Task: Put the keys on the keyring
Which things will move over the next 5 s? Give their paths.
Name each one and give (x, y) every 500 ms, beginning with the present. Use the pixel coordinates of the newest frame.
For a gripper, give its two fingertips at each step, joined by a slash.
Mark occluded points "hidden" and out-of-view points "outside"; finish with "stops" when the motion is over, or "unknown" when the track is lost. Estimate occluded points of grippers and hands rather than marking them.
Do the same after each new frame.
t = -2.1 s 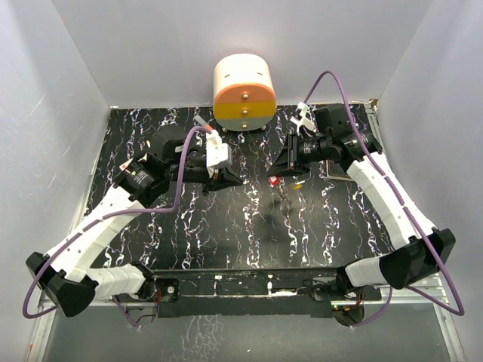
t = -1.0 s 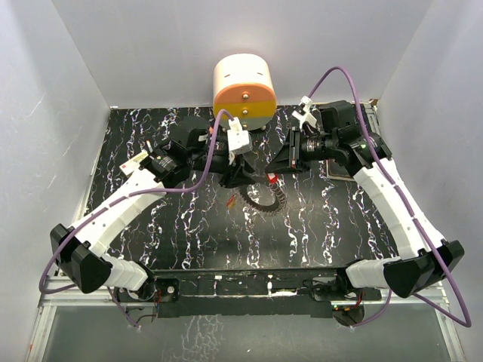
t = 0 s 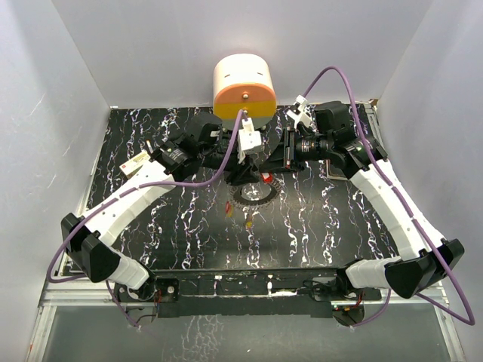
large metal keyring disc: (255, 190) (269, 186) (263, 190) (261, 191) (255, 194) (259, 189) (253, 191) (259, 197) (265, 195) stops
key with red tag: (266, 176) (267, 176) (265, 175) (266, 174) (266, 175) (268, 176) (270, 179) (272, 187) stops
robot's right gripper: (260, 169)/(261, 169) (261, 169)/(262, 169) (259, 168)/(260, 168) (260, 167)/(261, 168) (260, 169)/(261, 169) (263, 168)/(264, 169) (267, 171)/(269, 172) (270, 179)/(271, 180) stops

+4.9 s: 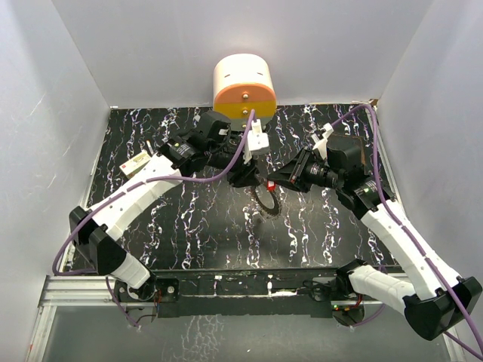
large metal keyring disc: (266, 198) (274, 198) (268, 195) (273, 193) (267, 196) (266, 196) (261, 198) (260, 197) (258, 198) (253, 197) (252, 196)

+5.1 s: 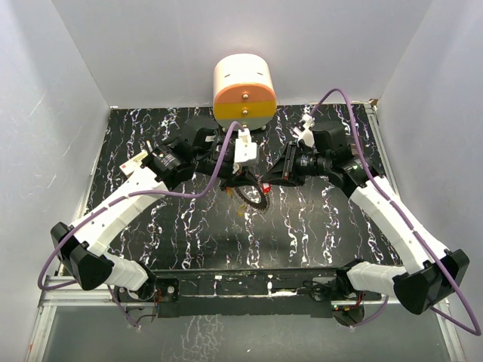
large metal keyring disc: (251, 195) (257, 196) (258, 197) (259, 206) (259, 204) (261, 208) (261, 210) (258, 209) (257, 212) (259, 212) (265, 202)
key with red tag: (266, 186) (267, 186) (270, 186) (269, 188) (269, 187) (269, 190) (268, 192) (265, 194) (263, 196) (268, 197) (270, 191)
robot's left gripper: (259, 184)/(259, 185) (260, 186)/(260, 187) (260, 186)/(260, 187) (256, 189)/(256, 190) (257, 190)/(257, 191) (256, 195)/(256, 196) (256, 199)/(255, 199) (255, 202)/(255, 202) (254, 202)/(254, 203) (255, 200)/(255, 201) (258, 183)/(255, 208)
robot's right gripper: (262, 178)/(264, 179) (263, 177)/(265, 178) (266, 178)/(267, 178) (264, 181)/(265, 181) (263, 179)/(264, 179) (264, 183)/(265, 183) (261, 187)/(262, 186) (257, 189)/(258, 189) (256, 190)/(258, 189) (260, 192)/(262, 192) (263, 183)/(264, 183)

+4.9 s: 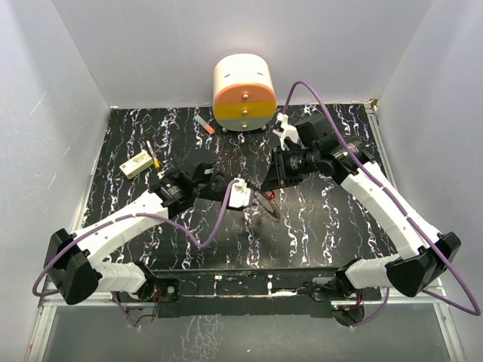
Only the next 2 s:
large metal keyring disc: (266, 204) (260, 192) (274, 200) (277, 201) (279, 202)
key with red tag: (269, 195) (278, 174) (298, 205) (290, 204) (285, 203)
robot's left gripper: (259, 191)/(257, 204) (227, 160)/(233, 188) (222, 154)/(233, 181) (216, 150)/(231, 176) (202, 140)/(222, 161)
robot's right gripper: (262, 187)/(263, 187) (274, 168)/(275, 168) (295, 199)/(297, 199) (295, 183)/(318, 191) (308, 160)/(332, 170)

